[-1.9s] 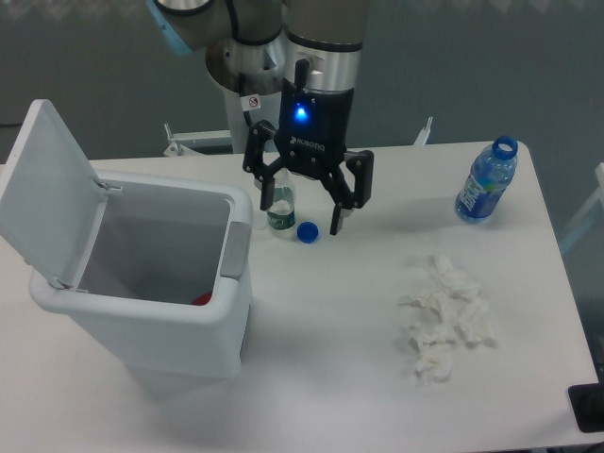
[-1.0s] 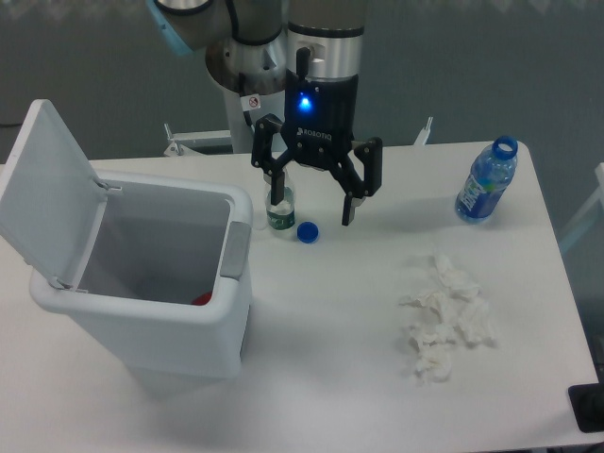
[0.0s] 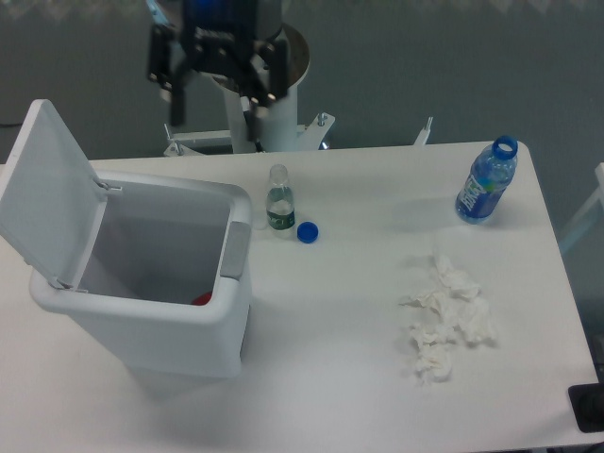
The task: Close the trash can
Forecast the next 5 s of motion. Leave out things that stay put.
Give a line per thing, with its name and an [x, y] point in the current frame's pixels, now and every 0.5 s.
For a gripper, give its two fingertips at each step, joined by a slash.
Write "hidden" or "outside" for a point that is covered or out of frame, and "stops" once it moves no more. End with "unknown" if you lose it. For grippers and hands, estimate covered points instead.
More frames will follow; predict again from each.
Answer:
white trash can lid: [50, 196] [50, 196] [50, 196] [50, 196] [50, 196] [53, 197] [56, 197] [78, 200] [109, 216] [127, 227] [131, 231]
gripper: [254, 134]/[181, 122] [153, 76]/[82, 55] [42, 43]/outside [12, 90]/outside outside outside outside [37, 179]/outside [111, 182]/[47, 150] [161, 197]/[96, 170] [180, 204]/[115, 178]

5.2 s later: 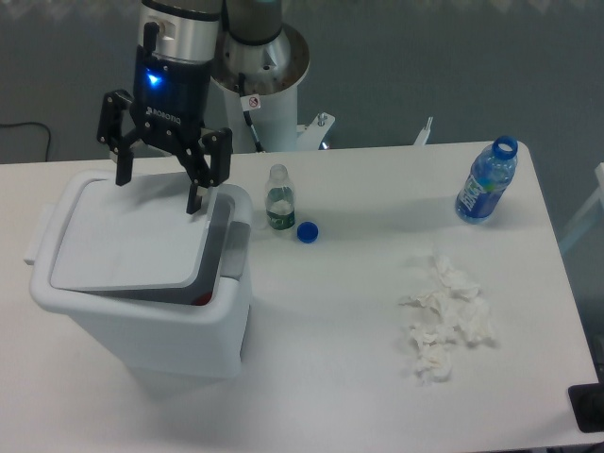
white trash can lid: [132, 232] [134, 234] [135, 236] [135, 236] [136, 237] [137, 238] [138, 240] stops
gripper: [191, 210]/[127, 184] [202, 221]/[138, 196] [216, 227]/[152, 202] [216, 229]/[152, 204] [240, 234]/[174, 213] [262, 232]/[195, 215] [266, 241]/[199, 224] [268, 249]/[202, 232] [271, 256]/[204, 239] [273, 262]/[206, 245] [275, 267]/[208, 250]

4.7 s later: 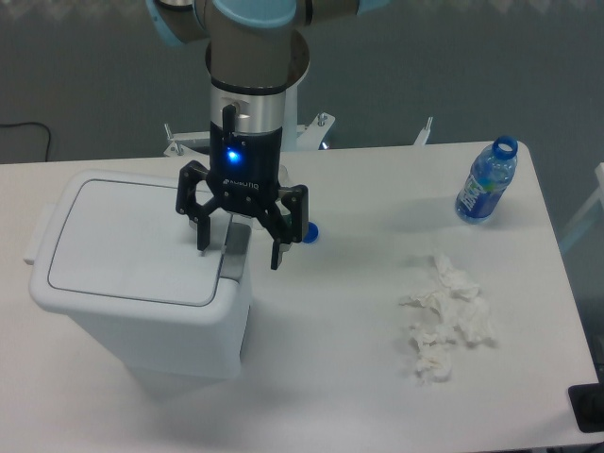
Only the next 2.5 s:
gripper: [273, 263]/[206, 246] [275, 268]/[208, 251] [278, 270]/[211, 254] [278, 268]/[211, 251] [301, 260]/[231, 246] [404, 241]/[333, 232]

